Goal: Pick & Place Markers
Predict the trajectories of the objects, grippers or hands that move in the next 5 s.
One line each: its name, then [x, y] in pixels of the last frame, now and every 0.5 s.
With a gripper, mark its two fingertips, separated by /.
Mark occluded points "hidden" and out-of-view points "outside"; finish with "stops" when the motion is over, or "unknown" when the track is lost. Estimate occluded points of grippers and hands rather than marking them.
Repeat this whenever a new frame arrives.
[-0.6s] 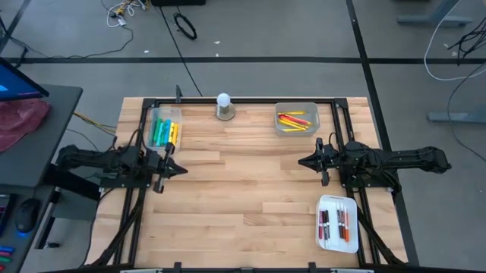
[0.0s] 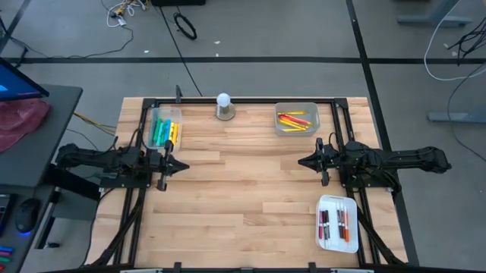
robot's left gripper: [189, 167]/[189, 167] [189, 167]/[189, 167] [189, 167]/[189, 168] [189, 167]/[189, 168] [189, 167]/[189, 168] [189, 167]/[189, 168] [189, 165]/[188, 165] [190, 157]/[190, 158] stops

